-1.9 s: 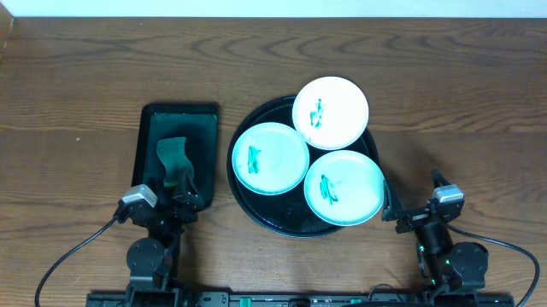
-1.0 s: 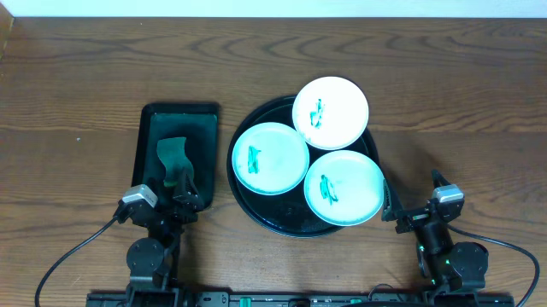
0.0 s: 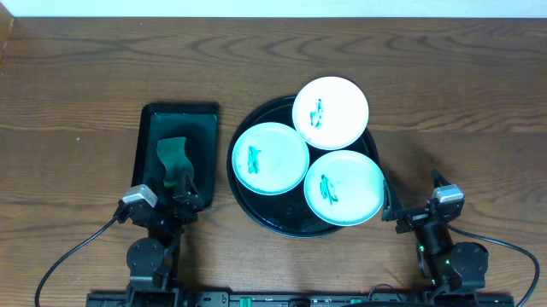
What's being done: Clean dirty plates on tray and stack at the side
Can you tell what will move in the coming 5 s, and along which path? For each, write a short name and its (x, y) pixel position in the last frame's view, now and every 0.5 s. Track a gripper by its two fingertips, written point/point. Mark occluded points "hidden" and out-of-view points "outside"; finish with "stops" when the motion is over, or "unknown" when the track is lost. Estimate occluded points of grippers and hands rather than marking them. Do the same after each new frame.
robot's left gripper: (153, 180)/(184, 170) (160, 175)/(191, 169) (154, 166)/(192, 157) (163, 164)/(201, 155) (165, 164)/(202, 155) (165, 163)/(202, 154) (165, 163)/(202, 153) (165, 163)/(202, 153) (165, 163)/(202, 153) (165, 163)/(202, 153) (174, 161)/(193, 156)
robot's right gripper: (388, 180)/(431, 172) (388, 180)/(431, 172) (387, 180)/(431, 172) (387, 180)/(431, 172) (364, 196)/(399, 174) (341, 158)/(371, 142) (306, 153)/(338, 134) (289, 155)/(315, 144) (289, 158)/(311, 154) (291, 158)/(305, 156) (301, 157)/(301, 157)

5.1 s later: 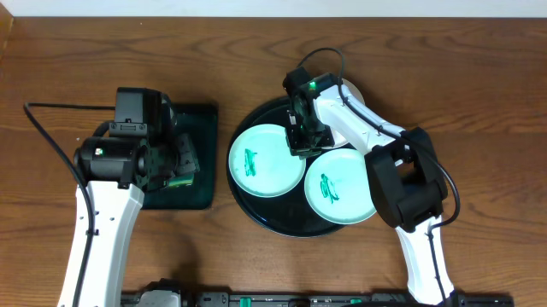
green sponge: (175, 161) (175, 161) (175, 161) (178, 161) (180, 161) (183, 160) (183, 151) (188, 160) (190, 163) (208, 164) (237, 166)
robot's left gripper: (173, 162)/(194, 157) (173, 163)/(185, 161) (172, 154)/(187, 151) (166, 158)/(181, 155) (176, 159)/(178, 159) (182, 150)/(184, 149) (178, 138)/(180, 137) (182, 150)/(184, 150) (184, 155)/(186, 155) (191, 151)/(193, 150) (252, 148)/(254, 148)

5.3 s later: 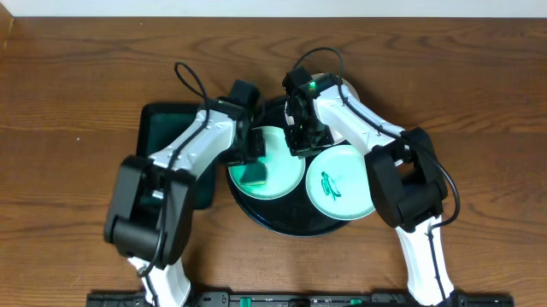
mint green plate: (267, 163) (267, 163) (267, 163) (262, 163) (258, 163) (261, 163) (257, 164) (255, 165) (255, 165) (255, 165) (254, 159)
mint green plate: (345, 182) (345, 182) (345, 182) (340, 183) (336, 186) (338, 187) (335, 185) stops
white plate: (322, 109) (322, 109) (322, 109) (319, 109) (315, 112) (317, 112) (313, 111) stops
round black tray: (301, 165) (301, 165) (301, 165) (297, 165) (292, 166) (295, 166) (291, 167) stops
green sponge: (254, 166) (266, 167) (272, 167) (243, 168) (248, 166) (272, 165) (251, 168) (231, 168) (197, 160) (179, 159) (178, 161)
robot's left gripper: (249, 160)/(251, 160) (260, 160)/(261, 160) (279, 160)/(281, 160) (237, 163)/(239, 162) (249, 160)/(251, 160) (272, 158)/(274, 158) (239, 161)/(241, 160) (223, 162)/(225, 162) (192, 147)/(194, 147) (170, 152)/(172, 151) (172, 152)/(174, 152)
robot's right gripper: (300, 156)/(300, 156) (300, 156)/(300, 156) (300, 156)/(300, 156) (296, 157)/(296, 157) (293, 158)/(293, 158) (295, 159)/(295, 159) (291, 159)/(291, 159) (290, 159)/(290, 159) (290, 159)/(290, 159) (289, 157)/(289, 157) (282, 138)/(282, 138)

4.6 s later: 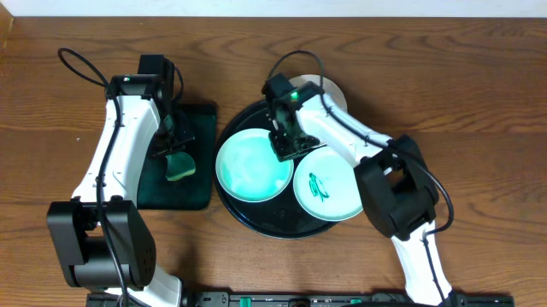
mint green plate: (255, 165) (254, 157) hidden (275, 133) (277, 131) (279, 135) (282, 140) (335, 121) (399, 98) (415, 101) (408, 113)
robot's right gripper: (288, 155)/(288, 155) (284, 134)/(284, 134) (294, 112)/(294, 112) (290, 110)/(290, 110) (287, 114)/(287, 114) (292, 116)/(292, 116) (290, 126)/(290, 126) (351, 92)/(351, 92) (441, 84)/(441, 84) (461, 99)/(461, 99) (440, 121)/(457, 124)

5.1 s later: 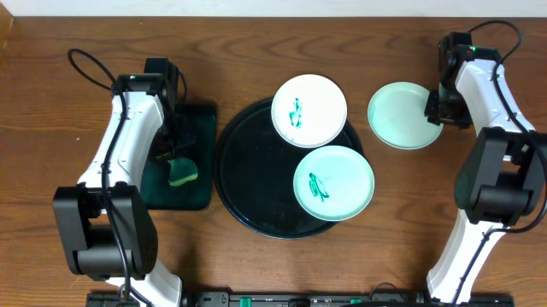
mint green plate: (333, 183) (333, 183) (329, 183) (325, 182) (320, 182) (293, 190) (284, 190) stops
green sponge: (179, 165) (179, 165) (179, 165) (179, 165) (179, 165) (180, 163) (182, 161) (184, 165) (198, 166) (234, 164) (254, 183)
robot's left gripper: (173, 157)/(175, 156) (173, 157)/(175, 157) (173, 158)/(175, 157) (173, 158)/(175, 157) (173, 158)/(175, 157) (174, 156)/(176, 155) (177, 157)/(179, 156) (179, 158)/(181, 158) (175, 149)/(177, 149) (216, 144)/(218, 144) (250, 175)/(252, 175)
robot's right gripper: (441, 123)/(458, 126) (409, 99)/(432, 101) (358, 159)/(378, 159) (358, 187)/(371, 190) (357, 185)/(357, 185) (324, 186)/(324, 186) (319, 186)/(319, 186) stops

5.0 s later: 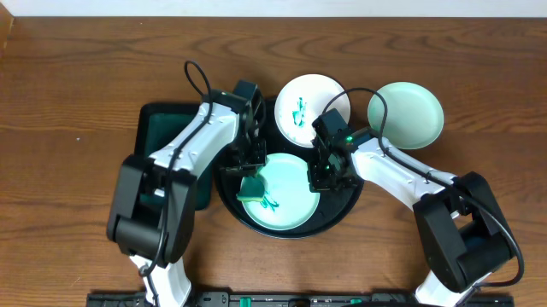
white plate: (312, 111) (313, 111) (319, 112) (317, 113) (316, 114) (316, 112) (316, 111) (316, 111) (319, 112) stops
green sponge: (254, 183) (261, 186) (296, 192) (279, 195) (263, 196) (268, 198) (278, 200) (294, 201) (291, 200) (279, 190) (255, 187)
robot's left gripper: (250, 175)/(252, 175) (263, 179)/(265, 179) (298, 187)/(299, 187) (272, 195)/(274, 195) (244, 184)/(246, 184) (254, 188)/(256, 189) (277, 194)/(279, 195) (298, 195)/(300, 196) (292, 192)/(293, 192) (271, 182)/(273, 182) (247, 181)/(248, 181)

